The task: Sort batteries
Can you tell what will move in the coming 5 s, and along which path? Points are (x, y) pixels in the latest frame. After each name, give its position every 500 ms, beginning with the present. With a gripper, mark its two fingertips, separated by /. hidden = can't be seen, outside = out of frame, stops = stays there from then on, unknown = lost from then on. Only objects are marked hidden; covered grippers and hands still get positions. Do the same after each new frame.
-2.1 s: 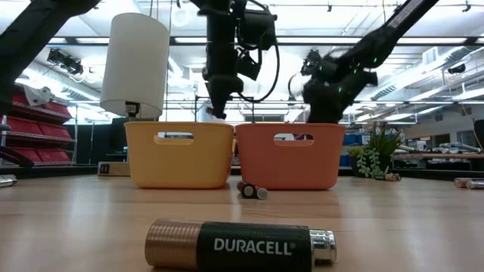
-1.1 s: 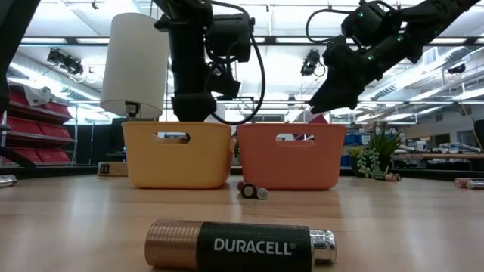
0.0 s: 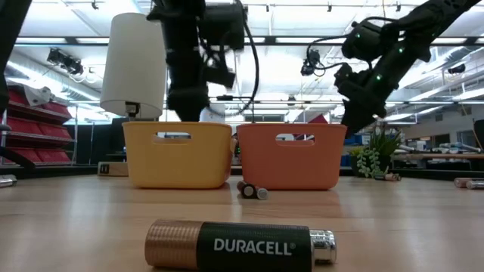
black and copper battery: (386, 177) (386, 177) (386, 177) (371, 161) (357, 145) (334, 129) (281, 114) (227, 98) hidden hidden hidden
robot's left gripper: (196, 132)/(196, 136) (213, 72)/(215, 72) (201, 105)/(204, 105) (200, 107)/(203, 107) (208, 98)/(211, 98) (215, 88)/(219, 88) (210, 66)/(214, 64) (207, 71)/(212, 70) (206, 74)/(210, 73) (209, 82)/(213, 81) (218, 82)/(223, 80)
robot's right gripper: (339, 136)/(344, 138) (366, 164)/(372, 163) (380, 171)/(386, 170) (381, 184)/(385, 183) (366, 174)/(367, 174) (324, 128)/(325, 129) (270, 80)/(270, 82) (216, 86)/(217, 89) (219, 84)/(223, 92) (326, 110)/(331, 109) (371, 158)/(377, 156)

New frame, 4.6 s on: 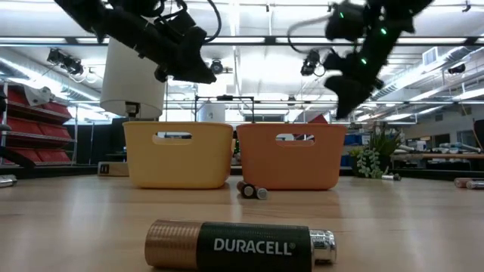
silver and black battery: (391, 178) (391, 178) (391, 178) (394, 178) (398, 178) (396, 178) (385, 178) (381, 179) (377, 180) (376, 180) (383, 180)
robot's right gripper: (338, 121)/(344, 119) (375, 161)/(382, 159) (386, 170)/(393, 168) (389, 176)/(396, 174) (391, 177)/(398, 176) (393, 177)/(398, 176) (368, 169)/(368, 169) (363, 169)/(364, 169) (358, 167)/(362, 167) (369, 172)/(371, 171) (379, 183)/(381, 182)

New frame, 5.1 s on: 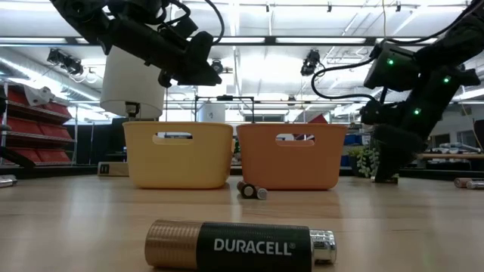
silver and black battery: (385, 180) (368, 173) (322, 119) (303, 115) hidden hidden hidden hidden hidden hidden hidden
robot's left gripper: (216, 83)/(221, 81) (215, 89)/(219, 88) (221, 89)/(223, 87) (234, 81)/(235, 80) (231, 79)/(232, 78) (206, 70)/(207, 71) (176, 99)/(179, 99) (79, 146)/(83, 146) (25, 162)/(32, 163) (44, 167)/(56, 167) (49, 160)/(65, 158)
robot's right gripper: (380, 183)/(382, 183) (362, 169)/(363, 169) (315, 117)/(315, 118) (285, 111)/(286, 112) (288, 118)/(289, 121) (301, 96)/(302, 99) (364, 139)/(366, 139) (381, 162)/(385, 160) (389, 182)/(394, 180) (389, 181)/(392, 179) (381, 176)/(383, 174)

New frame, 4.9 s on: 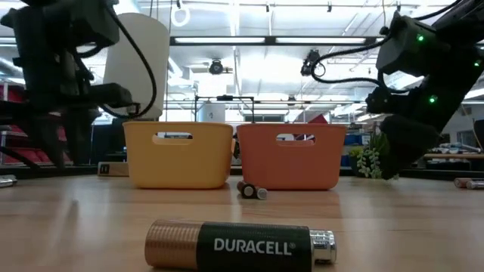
yellow plastic bin: (178, 154) (178, 154) (178, 154) (178, 154) (178, 154) (190, 154) (195, 154) (195, 154) (195, 154) (199, 154) (200, 154)
orange-red plastic bin: (291, 156) (291, 156) (291, 156) (291, 156) (291, 156) (298, 156) (302, 156) stops
black and copper battery: (2, 180) (2, 180) hidden hidden hidden (51, 180) (42, 180) (34, 181) (42, 180) (47, 180) (30, 162)
silver battery: (2, 183) (2, 183) hidden hidden hidden (54, 183) (46, 183) (38, 183) (45, 182) (68, 183) (92, 184)
robot's left gripper: (62, 165)/(77, 163) outside/(7, 151) outside/(5, 168) outside/(13, 177) outside/(3, 186) (43, 179)/(60, 179) (44, 177)/(60, 178) (36, 175)/(51, 177) (54, 170)/(67, 172) (51, 187)/(66, 187) (44, 162)/(50, 163)
robot's right gripper: (384, 178)/(387, 176) (376, 173)/(377, 170) stops

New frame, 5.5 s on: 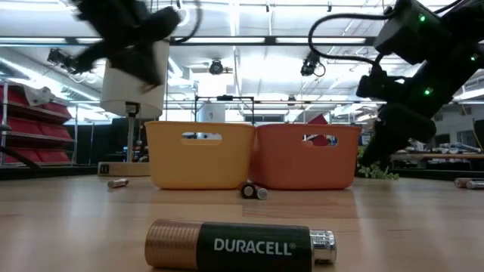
black and copper battery: (151, 85) (216, 104) hidden hidden hidden hidden hidden hidden hidden hidden hidden
silver battery: (118, 183) (147, 183) (150, 184) stops
black and copper battery: (472, 183) (472, 183) (472, 183) (472, 183) (472, 183) (472, 183) (472, 183) (479, 183) (482, 183) (479, 183) (473, 183)
robot's left gripper: (161, 84)/(164, 83) (223, 99)/(226, 97) (214, 116)/(220, 113) (239, 61)/(243, 55) (237, 63)/(240, 58) (238, 60)/(242, 54) (238, 61)/(242, 54) (238, 61)/(242, 54) (231, 77)/(236, 71) (236, 67)/(240, 60) (237, 63)/(241, 56)
robot's right gripper: (361, 165)/(361, 163) (365, 155)/(364, 153) (406, 172)/(402, 170) (447, 157)/(438, 155) (466, 164)/(458, 163) (472, 166)/(466, 164) (480, 178)/(476, 176) outside outside/(482, 177) outside outside

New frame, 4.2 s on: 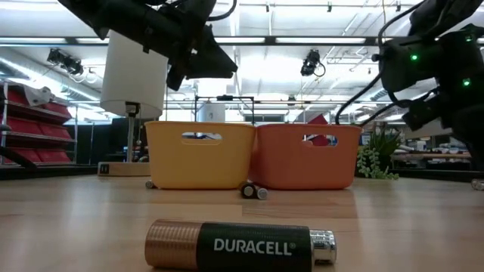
black and copper battery: (482, 184) (477, 183) (470, 183) (461, 182) (448, 181) (435, 180) (427, 179) (424, 179) (384, 153) (296, 100) (250, 79)
robot's left gripper: (232, 75)/(236, 69) (237, 64)/(241, 57) (237, 63)/(241, 56) (236, 63)/(240, 57) (241, 57)/(244, 51) (240, 54)/(244, 48) (239, 61)/(242, 56) (237, 65)/(241, 60) (232, 80)/(235, 77) (207, 82)/(211, 80) (162, 110)/(165, 110)
robot's right gripper: outside outside (470, 173)/(465, 171) (450, 164)/(446, 162) (470, 178)/(466, 176) (432, 175)/(433, 171) (418, 177)/(421, 173) (421, 188)/(423, 186) (385, 166)/(387, 165) (277, 81)/(278, 82) (222, 84)/(223, 86)

